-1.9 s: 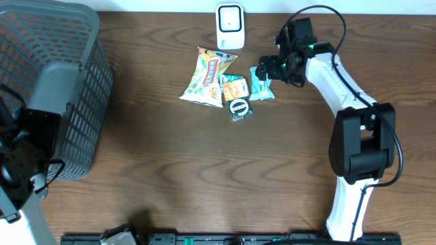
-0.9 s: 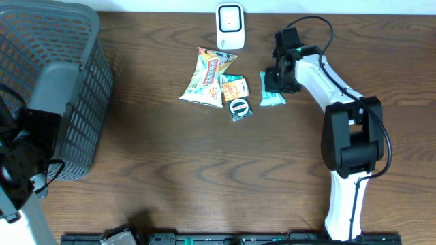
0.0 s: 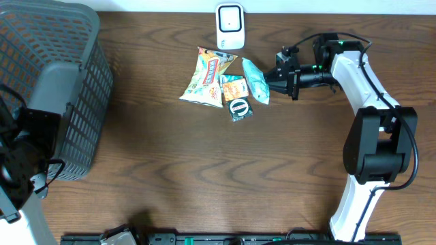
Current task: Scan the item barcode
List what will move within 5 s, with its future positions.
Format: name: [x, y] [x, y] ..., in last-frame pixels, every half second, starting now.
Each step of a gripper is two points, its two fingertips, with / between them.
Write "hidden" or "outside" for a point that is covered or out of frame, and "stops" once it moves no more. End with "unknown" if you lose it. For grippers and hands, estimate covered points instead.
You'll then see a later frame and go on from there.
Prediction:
light teal wipes packet: [256, 81] [257, 85] [258, 87] [258, 87] [257, 89] [257, 91] [271, 100] [281, 99] [272, 77] [256, 47] [241, 17]
robot's right gripper: [257, 81]/[257, 81] [258, 86]/[258, 86] [258, 87]/[258, 87] [258, 88]/[258, 88] [259, 91]/[259, 91] [258, 92]/[258, 92] [270, 98]/[270, 98] [290, 100]/[290, 100] [273, 70]/[273, 70] [255, 18]/[255, 18] outside

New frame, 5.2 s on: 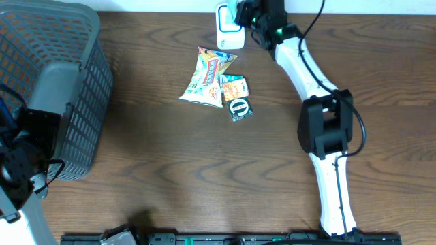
light teal wipes packet: [234, 5] [231, 12] [275, 26] [371, 65] [391, 65] stops
robot's right gripper: [240, 7]/[240, 7] [234, 15]/[234, 15] [293, 7]/[293, 7] [376, 45]/[399, 48] [315, 49]/[336, 57] [245, 73]/[266, 71] [224, 78]/[244, 71] [237, 103]/[255, 95] [246, 85]/[250, 83] [228, 74]/[240, 69] [247, 101]/[256, 97]

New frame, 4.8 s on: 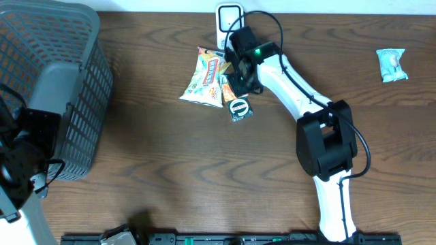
small orange tissue pack: [234, 91] [234, 91] [234, 91] [234, 91] [241, 91] [276, 82] [293, 84] [290, 97] [290, 99] [285, 101] [280, 103]
robot's right gripper: [235, 91]/[245, 87] [251, 93]/[257, 90] [231, 66]/[242, 63] [226, 85]/[241, 75] [239, 91]/[239, 91] [293, 64]/[293, 64] [283, 99]/[299, 104] [278, 83]/[308, 85] [284, 85]/[300, 81] [284, 99]/[294, 96] [280, 98]/[280, 98]

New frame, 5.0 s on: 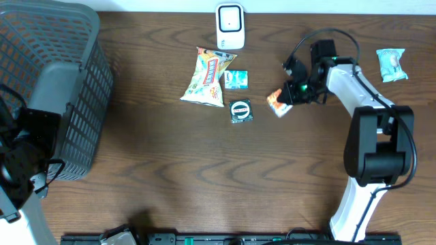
small orange tissue pack: [280, 103] [259, 43] hidden hidden hidden hidden [368, 49] [375, 67] stops
robot's right gripper: [280, 98]/[280, 98] [264, 36]/[264, 36] outside [230, 9]/[230, 9] [232, 10]/[232, 10] outside [368, 39]/[399, 38] [319, 44]/[344, 47] [246, 60]/[260, 59] [235, 68]/[248, 64] [246, 83]/[252, 81]

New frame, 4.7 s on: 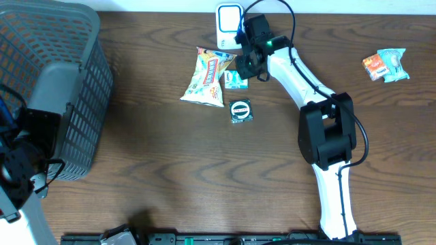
small teal tissue pack: [236, 80] [236, 82] [236, 82] [239, 89] [248, 108] [248, 108] [247, 109] [246, 86] [262, 67] [266, 66] [266, 67]
dark green square packet with white circle: [240, 111] [240, 111] [240, 111] [240, 114] [237, 122] stops
robot's right gripper: [240, 72]/[250, 68] [250, 87]/[252, 86] [237, 58]/[246, 55] [237, 78]/[245, 75] [254, 95]/[267, 90] [245, 101]/[257, 92] [249, 110]/[249, 110] [245, 88]/[245, 88] [269, 67]/[269, 67] [268, 65]/[268, 65] [266, 75]/[266, 75]

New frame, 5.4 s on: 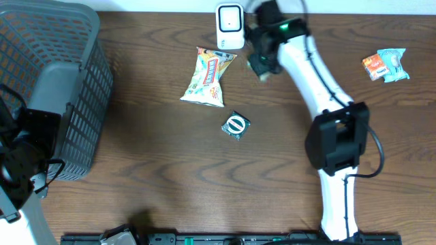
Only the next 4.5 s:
small teal tissue pack: [260, 67] hidden hidden hidden hidden [355, 63] hidden hidden [355, 63] [355, 63]
robot's right gripper: [262, 60]/[262, 60] [244, 2]/[244, 2] [238, 14]/[238, 14] [254, 14]/[254, 14] [352, 43]/[361, 42] [327, 56]/[359, 55] [262, 89]/[282, 90] [234, 113]/[249, 105] [235, 125]/[249, 118] [239, 122]/[241, 121]

